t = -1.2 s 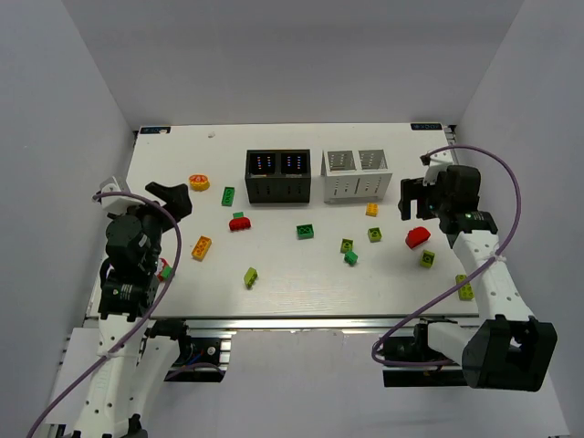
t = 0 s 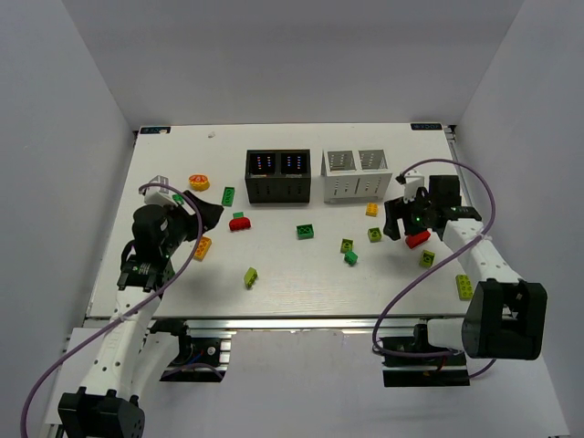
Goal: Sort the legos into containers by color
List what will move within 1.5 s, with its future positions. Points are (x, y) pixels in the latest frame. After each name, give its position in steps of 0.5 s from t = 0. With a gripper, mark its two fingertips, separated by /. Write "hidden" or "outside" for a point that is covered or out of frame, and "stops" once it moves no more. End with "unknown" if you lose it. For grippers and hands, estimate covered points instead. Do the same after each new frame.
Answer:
robot's right gripper: (384, 231)/(406, 223) (370, 233)/(391, 223) (367, 231)/(385, 224) (372, 233)/(380, 230)

